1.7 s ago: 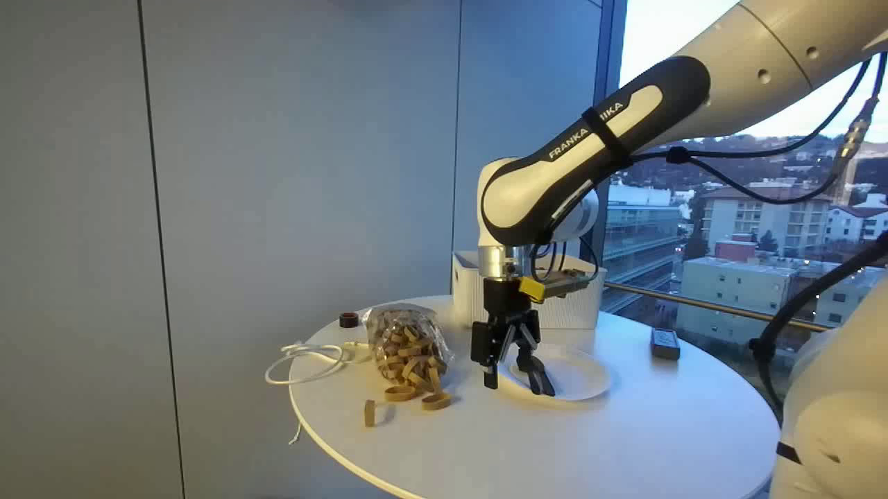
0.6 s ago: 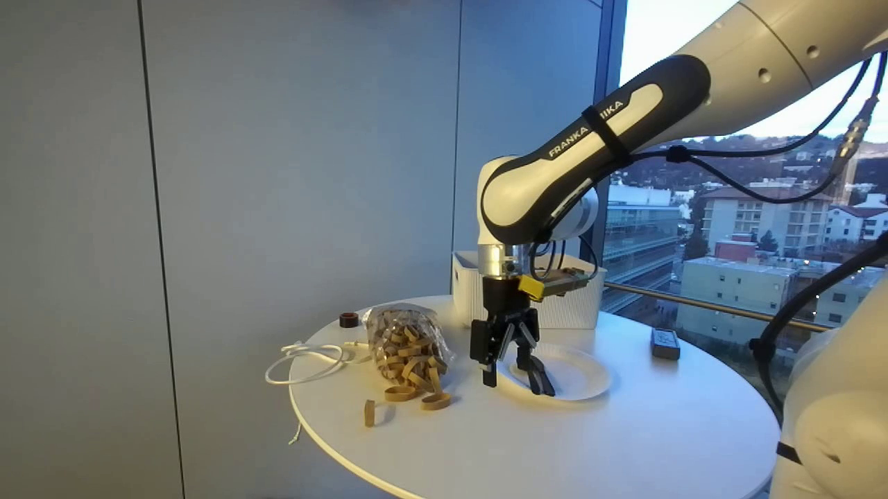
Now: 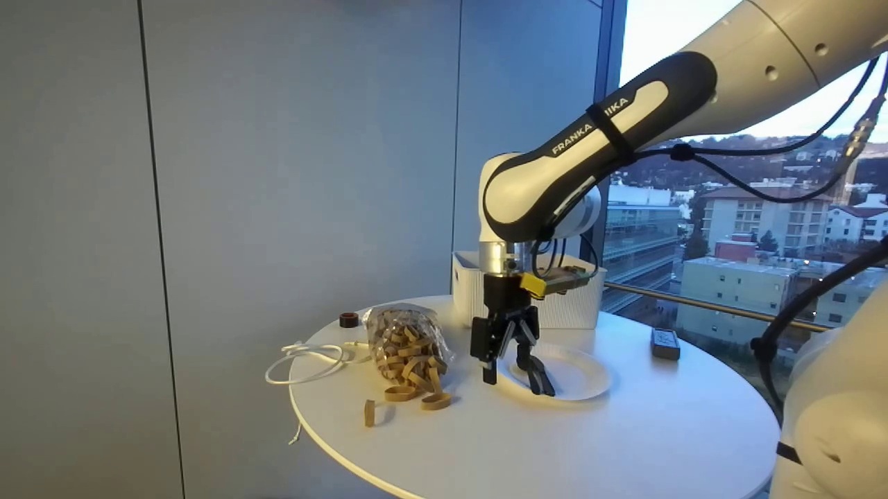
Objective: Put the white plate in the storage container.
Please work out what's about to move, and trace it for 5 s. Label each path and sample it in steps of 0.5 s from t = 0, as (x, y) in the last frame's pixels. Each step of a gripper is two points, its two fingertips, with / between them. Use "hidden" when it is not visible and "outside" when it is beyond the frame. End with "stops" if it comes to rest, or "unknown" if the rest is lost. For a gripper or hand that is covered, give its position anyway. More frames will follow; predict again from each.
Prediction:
white paper plate: (551, 371) (551, 371) (551, 371) (551, 371) (551, 371) (548, 371) (538, 371) (517, 367) stops
black plastic spoon: (529, 371) (529, 371) (529, 371) (529, 371) (529, 371) (526, 372) (515, 372) (492, 370) stops
black plastic knife: (542, 376) (542, 376) (542, 376) (542, 376) (542, 376) (541, 376) (532, 375) (509, 372) stops
gripper: (523, 366)/(493, 382) (531, 339)/(499, 345) (583, 304)/(557, 287) (606, 335)/(582, 306) (621, 361)/(590, 336) (620, 374)/(587, 352) (589, 371)/(563, 340) (569, 361)/(551, 321) (569, 348)/(562, 326) (583, 371)/(570, 353) (581, 381)/(556, 351)

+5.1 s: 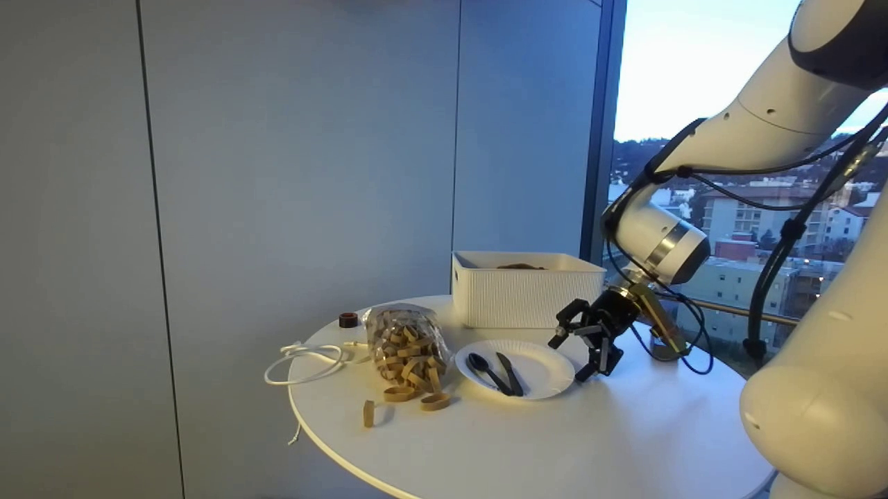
white paper plate: (515, 369) (506, 370) (486, 369) (454, 368) (440, 368) (437, 363) (462, 341) (487, 315) (509, 280) (523, 248) (536, 209)
black plastic spoon: (486, 371) (474, 371) (454, 370) (423, 369) (410, 370) (407, 366) (429, 344) (453, 315) (476, 276) (489, 247) (505, 210)
black plastic knife: (511, 374) (498, 373) (477, 372) (447, 370) (433, 371) (430, 367) (449, 346) (471, 317) (493, 280) (508, 249) (522, 212)
clear bag of rubber bands: (407, 345) (405, 345) (397, 345) (380, 344) (371, 343) stops
white cable: (308, 363) (308, 363) (305, 364) (297, 367) (290, 370) (286, 373) hidden hidden hidden hidden hidden
tan rubber band: (436, 401) (436, 401) (437, 401) (435, 402) (424, 406) (419, 408) (425, 408) stops
gripper: (580, 383)/(555, 352) (558, 383)/(539, 342) (534, 389)/(513, 357) (493, 382)/(477, 365) (477, 382)/(474, 380) (465, 378)/(464, 375) (471, 360)/(470, 357) (523, 334)/(522, 331) (532, 297)/(532, 294) (555, 268)/(554, 265) (564, 223)/(563, 221)

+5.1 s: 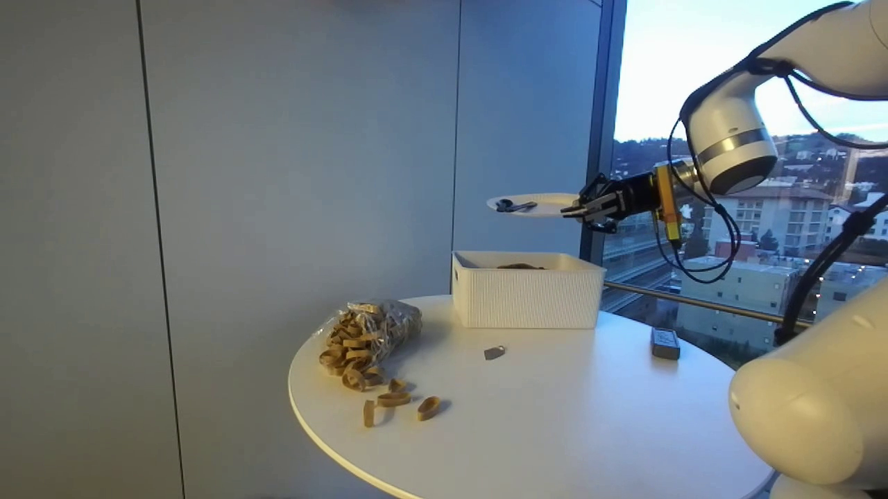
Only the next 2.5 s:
white paper plate: (536, 205) (530, 217) (525, 229) (510, 253) (502, 266) (502, 266)
black plastic spoon: (505, 207) (503, 219) (499, 232) hidden hidden hidden
black plastic knife: (522, 208) (514, 219) (508, 232) hidden hidden hidden
gripper: (563, 221)/(562, 218) (549, 226)/(547, 224) (544, 235)/(543, 233) (538, 250)/(531, 238) (548, 246)/(532, 217) (594, 263)/(562, 241)

